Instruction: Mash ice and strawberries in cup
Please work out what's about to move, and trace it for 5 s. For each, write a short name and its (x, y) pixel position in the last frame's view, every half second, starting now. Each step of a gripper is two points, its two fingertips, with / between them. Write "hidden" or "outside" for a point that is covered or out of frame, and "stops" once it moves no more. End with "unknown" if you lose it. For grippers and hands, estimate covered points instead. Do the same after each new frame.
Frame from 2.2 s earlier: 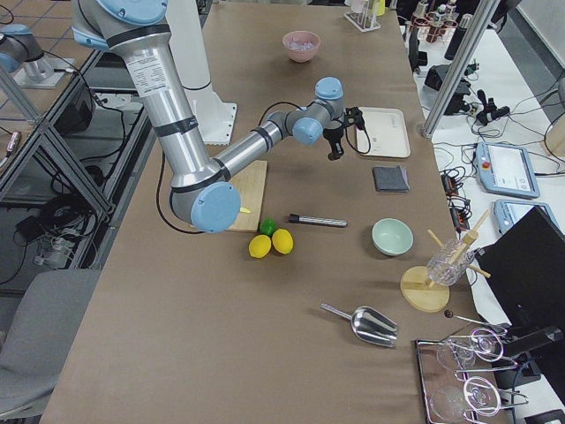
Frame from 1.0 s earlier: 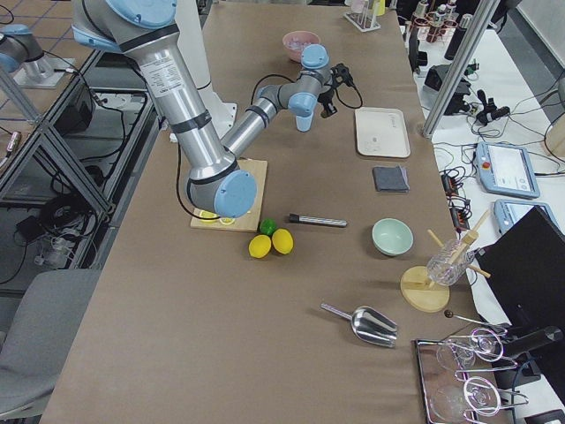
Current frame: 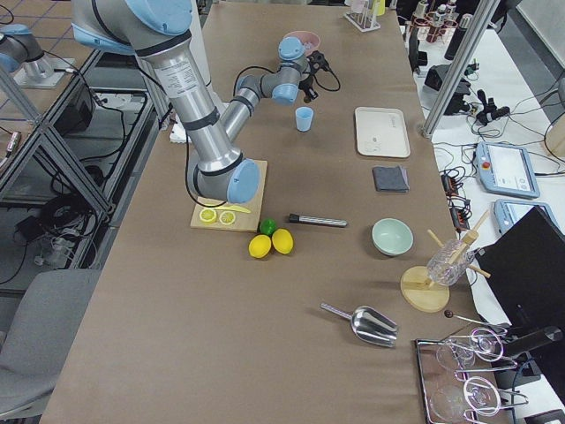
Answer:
robot's right gripper: (309, 96)/(313, 100) (307, 99)/(310, 103) (307, 104)/(310, 108) (303, 99)/(311, 109) (309, 100)/(321, 114) (334, 114)/(344, 132) (348, 147)/(354, 169) (345, 177)/(347, 199) (337, 193)/(339, 213) (332, 203)/(333, 222) (331, 211)/(331, 230)

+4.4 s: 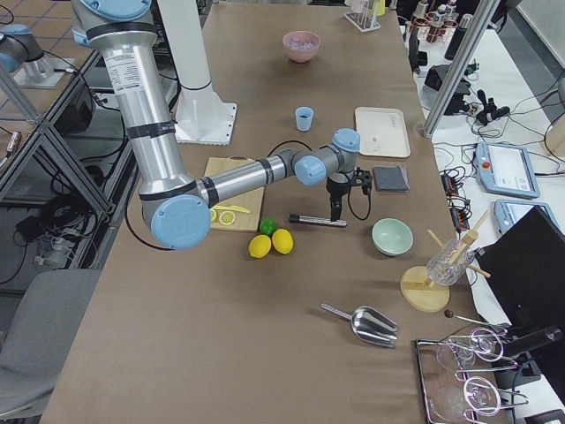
steel muddler with black tip: (318, 221) (318, 221) (318, 221) (318, 221) (318, 221) (320, 219) (325, 213) (329, 197) (330, 163) (331, 129) (330, 101)
robot's right gripper: (333, 201)/(333, 220) (331, 210)/(331, 229) (327, 213)/(327, 232) (326, 215)/(326, 230) (325, 215)/(325, 228) (324, 219)/(324, 226) (330, 216)/(330, 221) (340, 191)/(341, 197) (345, 152)/(347, 157) (342, 116)/(345, 122) (336, 97)/(339, 102)

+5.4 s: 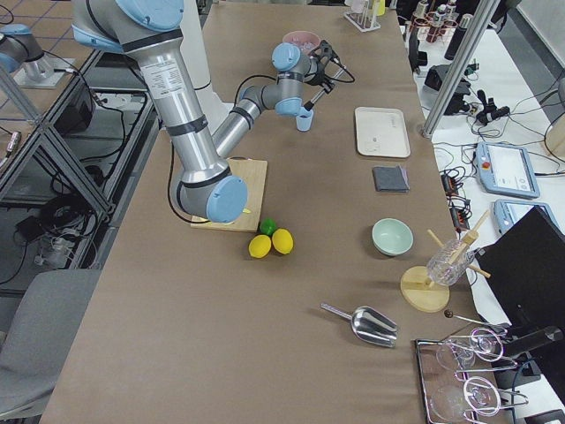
steel muddler with black tip: (325, 87) (313, 84) (302, 80) (307, 81) (312, 82) (317, 82) (315, 86) (313, 91) (311, 94) (309, 97) (307, 100)
robot's right gripper: (329, 82)/(333, 87) (311, 69)/(315, 73) (305, 76)/(309, 81) (311, 79)/(315, 84) (317, 79)/(321, 83) (319, 76)/(322, 80) (318, 80)/(321, 84) (315, 86)/(318, 90) (311, 89)/(314, 93) (310, 94)/(313, 97) (309, 95)/(312, 99)

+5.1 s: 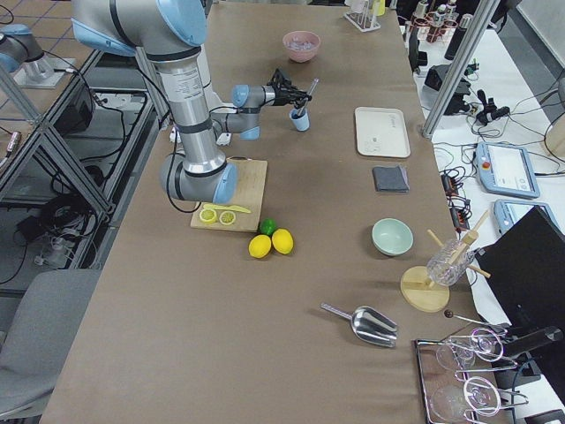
steel muddler with black tip: (306, 101) (314, 92) (314, 93) (314, 95) (313, 97) (313, 99) (314, 98) (319, 90) (327, 89) (340, 107) (353, 124)
robot's right gripper: (309, 95)/(312, 99) (316, 86)/(319, 90) (321, 82)/(324, 86) (317, 86)/(320, 90) (316, 91)/(319, 95) (316, 94)/(319, 98) (316, 95)/(319, 99) (322, 90)/(325, 94) (328, 76)/(331, 80) (343, 93)/(347, 97) (359, 119)/(363, 124)

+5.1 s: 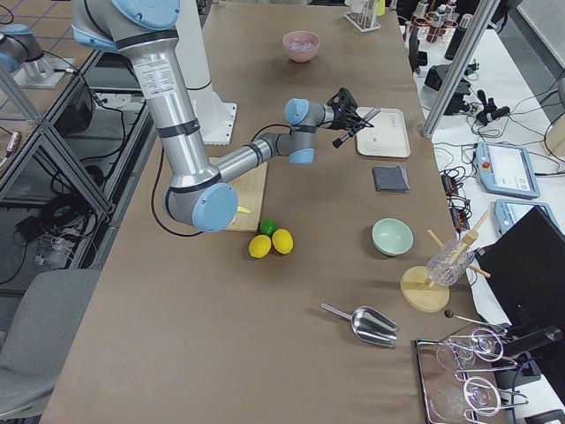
steel muddler with black tip: (356, 128) (354, 164) (345, 193) (323, 208) (319, 212) (316, 216) stops
robot's right gripper: (363, 125)/(367, 130) (374, 160)/(376, 166) (355, 190)/(356, 197) (334, 205)/(335, 212) (326, 213)/(326, 220) (322, 214)/(322, 221) (321, 207)/(322, 226) (336, 211)/(336, 234) (362, 213)/(364, 239) (375, 212)/(382, 239) (361, 216)/(369, 241)

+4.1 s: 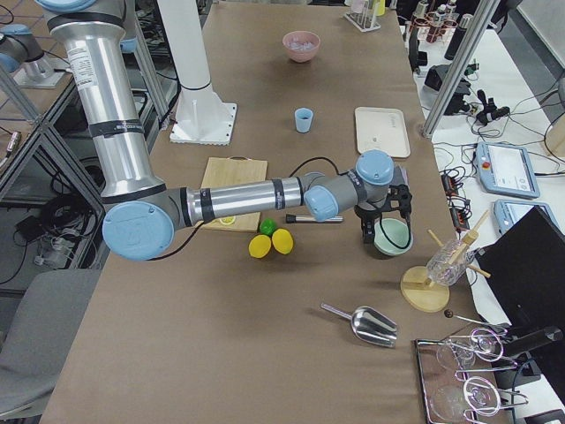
robot's right gripper: (368, 213)/(371, 239) (372, 213)/(380, 240) (358, 217)/(366, 242) (352, 216)/(361, 239) (350, 214)/(359, 237) (350, 215)/(356, 238) (350, 219)/(354, 243) (351, 219)/(356, 243) (353, 217)/(358, 241) (353, 219)/(358, 242) (353, 227)/(358, 249)

